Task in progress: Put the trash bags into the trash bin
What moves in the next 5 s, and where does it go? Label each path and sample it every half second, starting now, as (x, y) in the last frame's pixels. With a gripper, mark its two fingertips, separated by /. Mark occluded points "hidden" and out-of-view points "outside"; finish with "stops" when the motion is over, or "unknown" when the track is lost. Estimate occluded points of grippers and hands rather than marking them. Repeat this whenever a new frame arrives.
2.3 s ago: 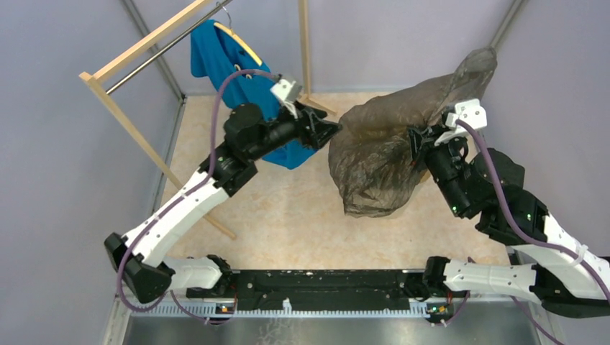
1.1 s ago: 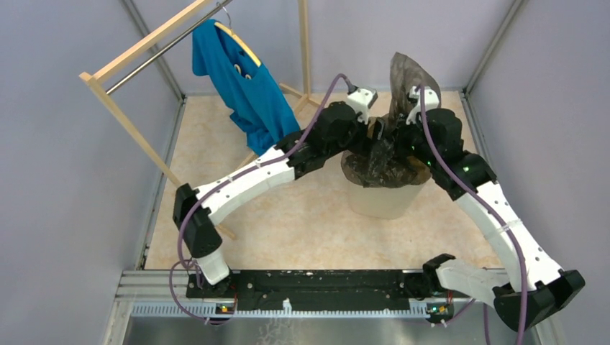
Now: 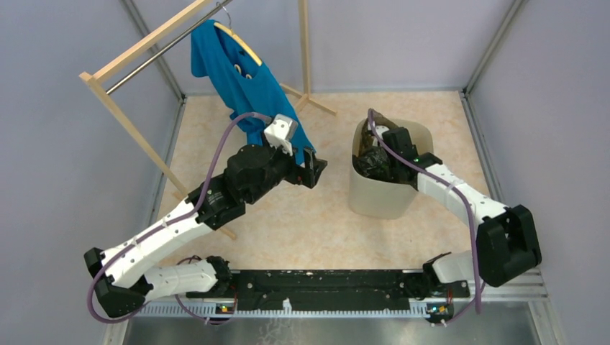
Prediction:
dark translucent trash bag: (379, 160) (373, 161) (339, 173) (338, 179) (340, 176) (341, 171) (341, 168) (340, 169) (341, 168) (342, 167) (347, 169)
cream trash bin: (389, 169) (381, 171) (347, 183) (340, 186) stops
robot's left gripper: (299, 149)/(326, 161) (293, 148)/(321, 160) (282, 146)/(312, 156) (291, 144)/(320, 156) (317, 146)/(343, 161) (325, 164)/(332, 168) (315, 176)/(315, 176) (307, 183)/(307, 183) (293, 185)/(293, 185) (285, 138)/(314, 146) (309, 139)/(338, 153)
robot's right gripper: (361, 178)/(361, 178) (344, 184)/(344, 184) (311, 201)/(311, 201) (332, 165)/(334, 165) (337, 160)/(339, 160) (339, 157)/(343, 155) (342, 156)/(363, 150) (334, 161)/(342, 158) (356, 178)/(356, 178) (353, 191)/(353, 191) (365, 185)/(365, 185)

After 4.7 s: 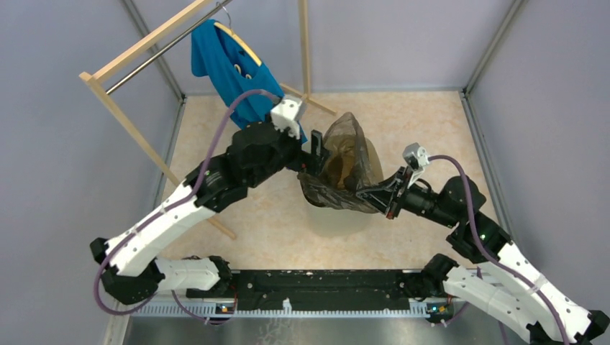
robot's left gripper: (301, 138)/(331, 151) (299, 136)/(329, 150) (307, 148)/(335, 158) (317, 168)/(319, 169) (296, 188)/(296, 188) (301, 212)/(301, 212) (306, 208)/(306, 208) (284, 207)/(295, 208) (285, 153)/(311, 168) (298, 150)/(324, 166) (305, 151)/(308, 152)
robot's right gripper: (356, 191)/(356, 191) (372, 187)/(372, 187) (357, 208)/(357, 208) (362, 203)/(362, 203) (374, 195)/(375, 194) (382, 197)/(382, 197) (385, 191)/(385, 191) (393, 182)/(411, 181) (382, 156)/(412, 151) (380, 142)/(404, 139) (383, 135)/(388, 135)

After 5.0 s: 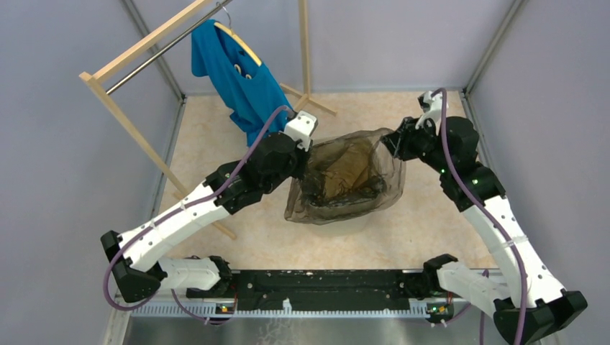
robot's left gripper: (306, 151)/(310, 154) (283, 132)/(285, 133) (286, 137)/(289, 138) (279, 161)/(288, 163) (258, 173)/(282, 174) (282, 196)/(294, 194) (301, 201)/(301, 201) (305, 207)/(305, 207) stops
robot's right gripper: (383, 137)/(388, 136) (379, 130)/(379, 130) (375, 143)/(375, 143) (371, 163)/(376, 163) (396, 171)/(417, 170) (378, 200)/(391, 196) (375, 203)/(375, 203) (373, 209)/(374, 209) (388, 181)/(404, 185) (333, 161)/(354, 148) (336, 180)/(343, 175)

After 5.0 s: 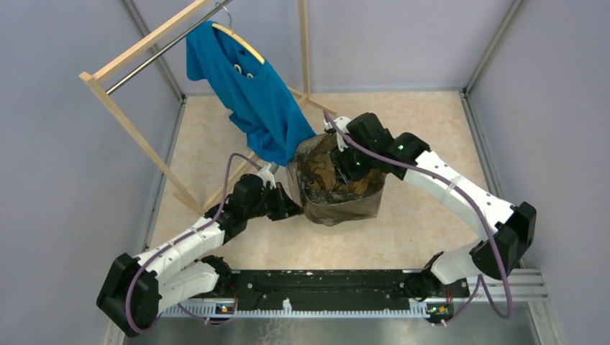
dark translucent trash bag: (336, 178) (336, 178) (335, 178) (335, 175) (335, 173) (335, 173) (335, 174) (335, 174) (363, 166) (394, 161) (401, 159)
cream trash bin: (338, 182) (337, 182) (336, 182) (336, 179) (335, 178) (335, 178) (335, 178) (335, 178) (363, 170) (393, 164) (400, 162)
robot's left gripper: (303, 210)/(303, 210) (302, 210)/(302, 210) (302, 209)/(302, 209) (302, 209)/(302, 209) (302, 209)/(303, 209) (300, 210)/(302, 210) (289, 210)/(298, 209) (275, 204)/(294, 202) (294, 194)/(315, 193) (339, 183)/(361, 187) (276, 180)/(302, 185)
robot's right gripper: (336, 180)/(344, 174) (336, 197)/(338, 195) (337, 205)/(339, 203) (335, 213)/(339, 210) (331, 216)/(338, 210) (322, 199)/(336, 188) (320, 183)/(340, 169) (332, 172)/(353, 155) (364, 186)/(382, 162) (366, 192)/(385, 169) (343, 228)/(360, 213)

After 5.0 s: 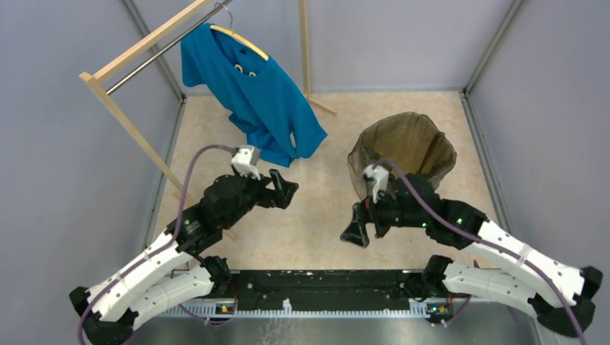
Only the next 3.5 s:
dark translucent trash bag: (401, 159) (401, 159) (404, 152) (412, 120) (426, 89) (436, 82) stops
cream trash bin: (400, 162) (400, 162) (403, 155) (411, 124) (424, 97) (434, 90) stops
robot's left gripper: (272, 178)/(298, 184) (256, 173)/(284, 181) (249, 171)/(279, 179) (249, 173)/(279, 181) (249, 172)/(278, 180) (247, 170)/(276, 177) (248, 168)/(276, 176) (220, 132)/(248, 146)
robot's right gripper: (340, 237)/(357, 221) (337, 248)/(364, 243) (370, 202)/(397, 212) (389, 169)/(412, 183) (407, 141)/(424, 158) (427, 136)/(441, 155) (391, 149)/(413, 157) (443, 153)/(473, 147)

